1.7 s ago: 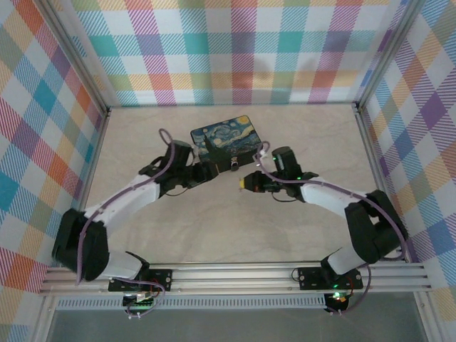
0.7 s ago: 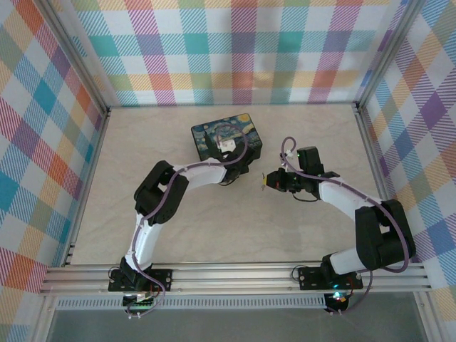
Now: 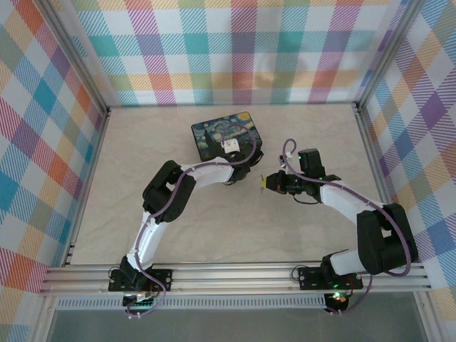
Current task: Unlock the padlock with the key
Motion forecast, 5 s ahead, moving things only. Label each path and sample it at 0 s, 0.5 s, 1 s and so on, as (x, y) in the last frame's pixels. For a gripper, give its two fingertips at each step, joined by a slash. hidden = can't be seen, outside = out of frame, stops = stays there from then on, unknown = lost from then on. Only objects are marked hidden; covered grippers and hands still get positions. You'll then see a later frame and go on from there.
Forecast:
Starry Night tin box: (227, 140) (226, 140) (221, 154) (210, 179) (209, 185) (211, 186) (212, 186) (208, 184) (203, 180) (199, 175) (199, 175)
small silver keys: (262, 182) (263, 184) (265, 184) (264, 187) (262, 186) (260, 185) (256, 183) (247, 178) (242, 175) (238, 176) (229, 182)
robot's left gripper: (227, 164)/(237, 161) (227, 162)/(233, 161) (218, 171)/(225, 170) (206, 192)/(213, 191) (210, 194)/(217, 192) (212, 194)/(219, 191) (211, 195)/(218, 192) (208, 192)/(216, 188) (203, 187)/(215, 180) (198, 178)/(213, 169) (185, 157)/(203, 154)
robot's right gripper: (263, 184)/(263, 184) (263, 185)/(263, 185) (265, 187)/(266, 187) (265, 189)/(266, 189) (261, 189)/(262, 189) (261, 188)/(262, 188) (256, 184)/(257, 185) (247, 177)/(247, 177) (242, 173)/(243, 173) (239, 175)/(240, 175) (230, 185)/(230, 185)

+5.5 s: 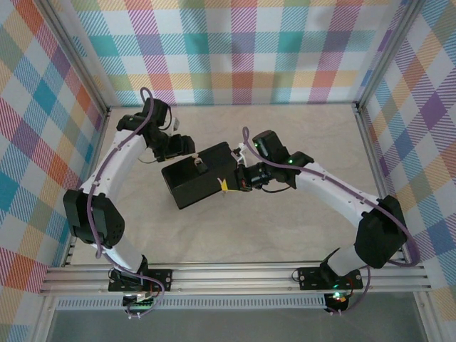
Starry Night tin box: (199, 175) (204, 179) (212, 184) stops
small black padlock: (201, 167) (206, 171) (217, 174) stops
small silver keys: (222, 185) (223, 185) (233, 187) (234, 187) (232, 185) (232, 185) (228, 185) stops
robot's left gripper: (175, 157)/(192, 152) (186, 170)/(201, 164) (197, 172)/(213, 167) (199, 172)/(217, 168) (201, 172)/(219, 170) (203, 174)/(219, 173) stops
robot's right gripper: (223, 188)/(224, 188) (223, 189)/(224, 189) (234, 190)/(235, 190) (236, 189)/(236, 189) (234, 188)/(235, 188) (233, 188)/(234, 188) (230, 187)/(231, 187) stops

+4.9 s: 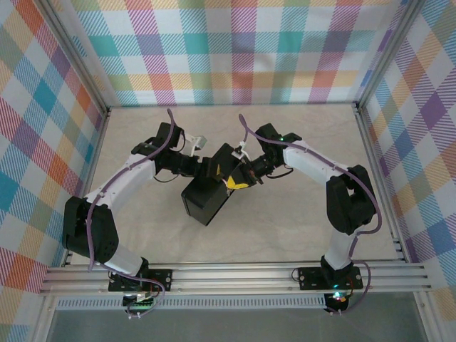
robot's right gripper: (229, 186)/(229, 186) (231, 187)/(231, 187) (230, 186)/(230, 186) (229, 185)/(229, 185) (226, 179)/(227, 180) (228, 176)/(231, 179) (235, 180)/(238, 183) (227, 181)/(230, 183) (226, 181)/(227, 181) (224, 179)/(225, 180) (222, 175)/(225, 178)

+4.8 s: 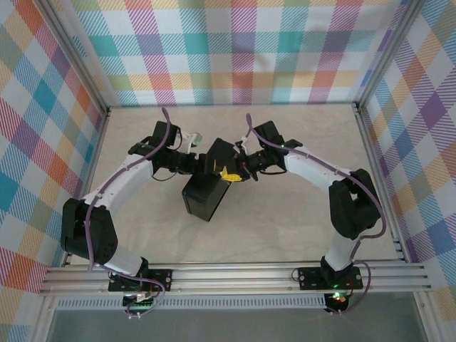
small silver keys: (223, 175) (229, 177) stops
robot's right gripper: (222, 176)/(223, 178) (234, 167)/(240, 171) (243, 184)/(246, 179) (240, 165)/(243, 159) (236, 171)/(238, 165) (237, 173)/(239, 167) (238, 176)/(240, 170) (235, 177)/(237, 170) (232, 179)/(234, 173) stops

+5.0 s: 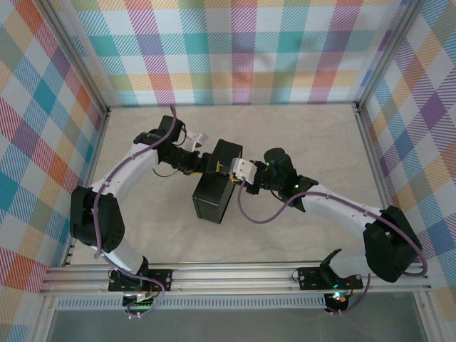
Starry Night tin box: (217, 181) (216, 180) (214, 180) (214, 180) (214, 180) (214, 180) (214, 179) (212, 176) (210, 172) (207, 168) (208, 166)
small black padlock: (222, 170) (222, 170) (219, 171) (218, 170) (218, 171) (217, 171) (217, 169) (216, 165) (212, 159) (206, 155) (204, 150)
robot's left gripper: (206, 171)/(218, 169) (206, 171)/(217, 169) (203, 168)/(216, 166) (196, 162)/(209, 158) (189, 170)/(204, 165) (189, 178)/(203, 173) (191, 177)/(204, 172) (191, 177)/(204, 173) (196, 176)/(205, 173) (196, 172)/(205, 170) (197, 171)/(205, 168)
robot's right gripper: (231, 176)/(233, 173) (231, 177)/(232, 176) (229, 180)/(230, 176) (230, 183)/(234, 171) (218, 174)/(223, 162) (218, 179)/(223, 169) (219, 174)/(223, 168) (217, 165)/(222, 163) (210, 161)/(215, 160) (205, 154)/(210, 154) (201, 149)/(206, 150)

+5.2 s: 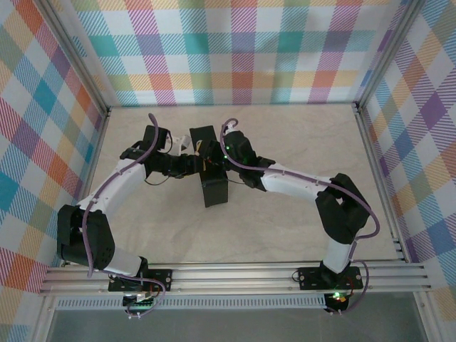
Starry Night tin box: (209, 166) (209, 166) (209, 166) (209, 166) (209, 166) (207, 166) (211, 161) (217, 158) (219, 157) (220, 159) (221, 163)
small black padlock: (203, 148) (231, 139) (258, 160) (286, 182) hidden hidden hidden hidden hidden hidden hidden
small silver keys: hidden (228, 148) (257, 170) (286, 192) stops
robot's left gripper: (198, 171)/(205, 169) (194, 172)/(205, 168) (182, 162)/(197, 153) (171, 161)/(187, 151) (153, 169)/(170, 155) (152, 173)/(169, 160) (155, 173)/(171, 163) (175, 177)/(189, 169) (187, 164)/(200, 156) (190, 165)/(203, 158) (190, 166)/(203, 159)
robot's right gripper: (201, 146)/(205, 148) (229, 133)/(234, 136) (281, 173)/(286, 176) (253, 158)/(274, 160) (203, 173)/(225, 165) (197, 177)/(220, 168) (200, 173)/(222, 169) (222, 162)/(236, 167) (225, 166)/(237, 173) (228, 170)/(241, 177) (234, 174)/(249, 182)

